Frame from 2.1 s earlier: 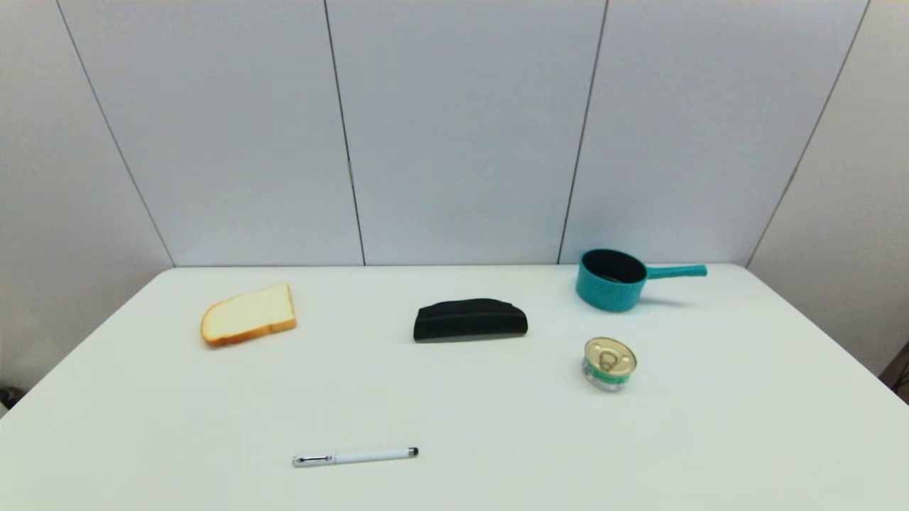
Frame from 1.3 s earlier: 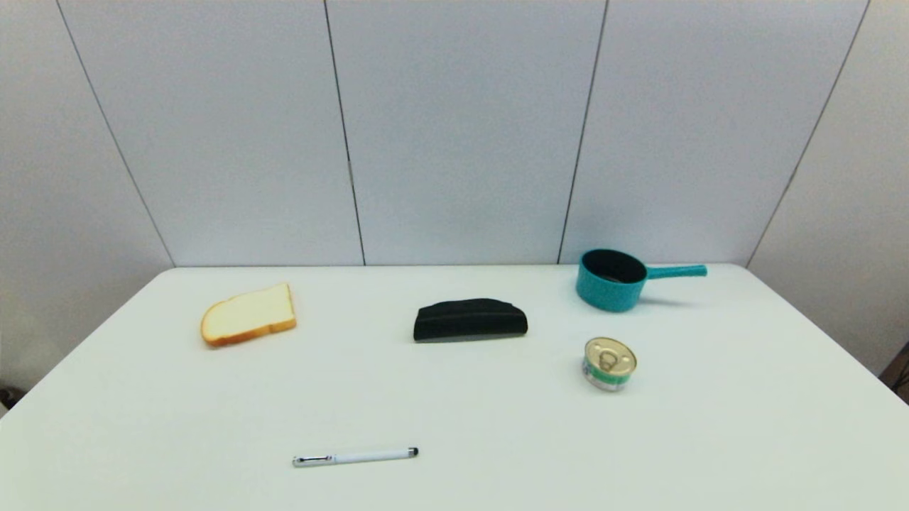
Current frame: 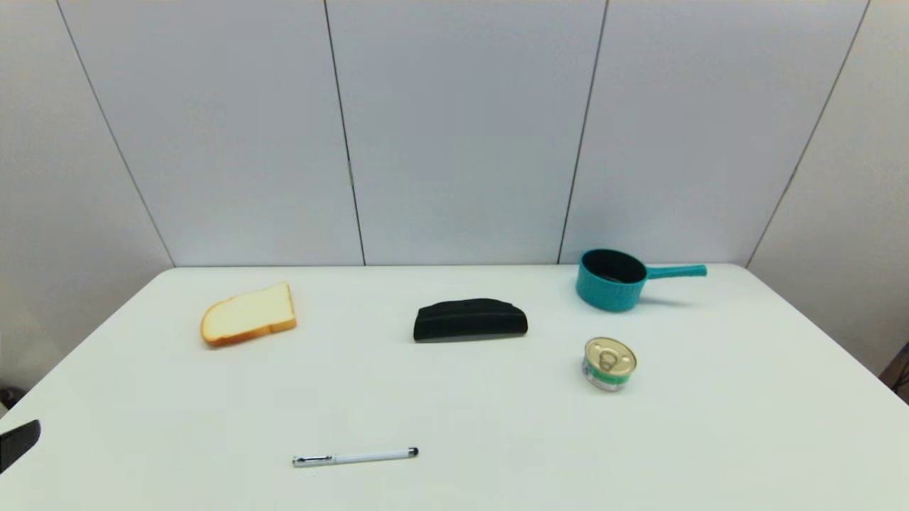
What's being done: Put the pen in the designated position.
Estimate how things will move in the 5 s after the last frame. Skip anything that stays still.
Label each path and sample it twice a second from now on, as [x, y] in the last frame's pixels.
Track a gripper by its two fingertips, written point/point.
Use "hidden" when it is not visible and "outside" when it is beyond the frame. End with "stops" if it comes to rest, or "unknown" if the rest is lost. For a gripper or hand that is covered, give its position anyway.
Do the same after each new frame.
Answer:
robot's left gripper: outside/[33, 427] [152, 317]/[207, 387] [269, 331]/[268, 419] [330, 373]/[317, 460] [355, 405]/[339, 491] [357, 407]/[344, 492] [364, 411]/[364, 494] [365, 399]/[366, 482] [362, 410]/[362, 494] stops

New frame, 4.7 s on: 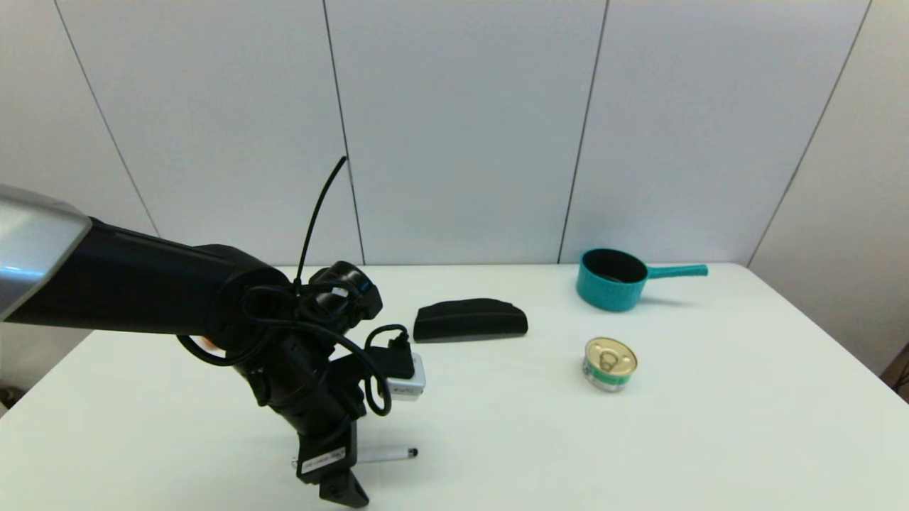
white stylus pen: [355, 457] [355, 457] [357, 454] [357, 450] [400, 408] [452, 376] [508, 371] [549, 368] [557, 371] stops
robot's left gripper: [364, 414]/[364, 497] [364, 420]/[364, 489] [364, 451]/[364, 454] [365, 446]/[365, 450] [388, 408]/[388, 412] [471, 369]/[473, 372] [505, 350]/[509, 352] [546, 355]/[550, 355] [559, 358]/[562, 358] [561, 361]/[564, 361] [566, 358]/[569, 357]

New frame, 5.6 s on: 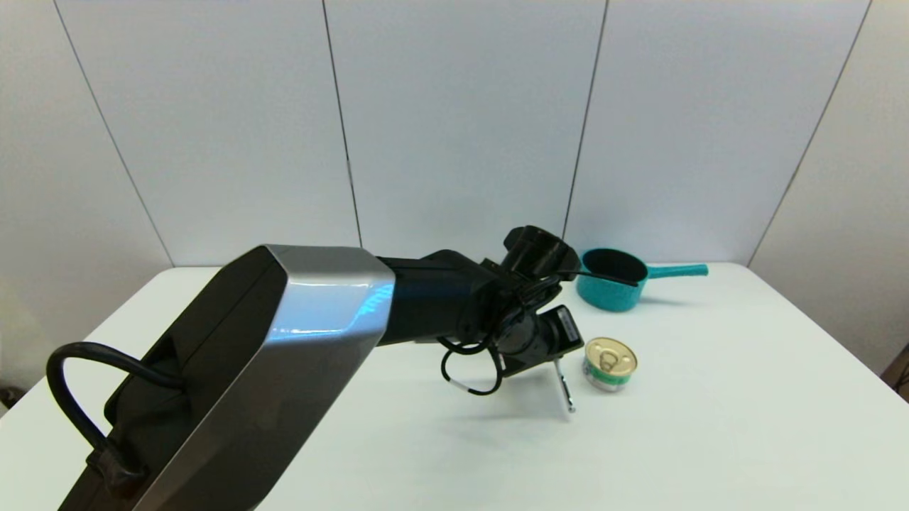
robot's left gripper: [553, 353]/[556, 352] [554, 359]/[557, 357] [554, 359]/[558, 358] [538, 363]/[576, 350] [500, 337]/[557, 318] [380, 236]/[453, 229] [107, 248]/[190, 286] outside/[45, 465] outside outside outside

